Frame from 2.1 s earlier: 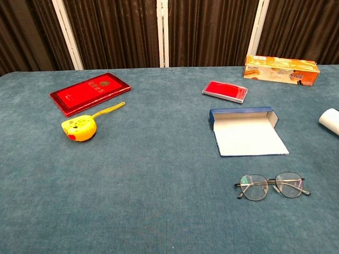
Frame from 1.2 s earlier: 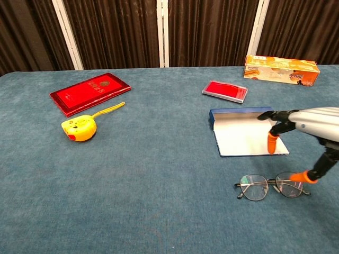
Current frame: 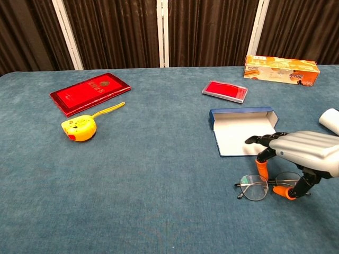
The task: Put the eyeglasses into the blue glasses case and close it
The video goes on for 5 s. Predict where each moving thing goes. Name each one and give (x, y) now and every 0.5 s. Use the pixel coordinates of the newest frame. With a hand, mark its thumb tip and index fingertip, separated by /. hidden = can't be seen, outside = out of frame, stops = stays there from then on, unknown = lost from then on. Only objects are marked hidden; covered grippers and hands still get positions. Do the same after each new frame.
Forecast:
thin-framed eyeglasses: (272, 186) (274, 186) (270, 176) (264, 156) (257, 128) (257, 119) (255, 120) (251, 119) (251, 119) (251, 119) (249, 121)
five-fingered robot hand: (274, 189)/(265, 179) (274, 185)/(273, 180) (270, 174)/(270, 170) (264, 153)/(263, 150) (256, 125)/(256, 122) (255, 117)/(256, 114) (254, 117)/(255, 114) (251, 120)/(245, 105) (250, 114)/(240, 86) (261, 104)/(250, 73) (263, 105)/(252, 75)

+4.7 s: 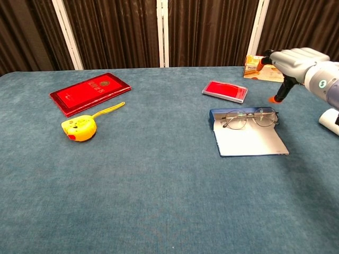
five-fingered robot hand: (269, 100)/(258, 70) (259, 108)/(248, 79) (252, 120)/(236, 81) (245, 126)/(227, 83) (243, 121)/(228, 79) (252, 128)/(233, 85) (264, 145)/(238, 101) (266, 155)/(238, 113) (262, 157)/(237, 120) (260, 157)/(238, 125) (258, 151)/(241, 127)

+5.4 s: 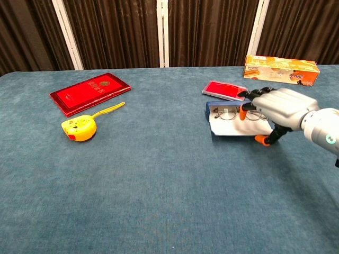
thin-framed eyeglasses: (242, 113) (240, 111) (240, 111) hidden (252, 155) (254, 165) hidden hidden hidden hidden hidden
blue glasses case: (240, 119) (238, 114) (240, 117) (248, 131) (255, 151) (255, 162) stops
five-fingered robot hand: (256, 138)/(243, 119) (253, 123)/(243, 107) (251, 126)/(245, 117) (260, 127)/(254, 120) (272, 139)/(263, 133) (268, 149)/(251, 137) (272, 162)/(222, 118) (284, 173)/(226, 128) (278, 180)/(222, 142) (268, 173)/(236, 150) (280, 173)/(228, 137)

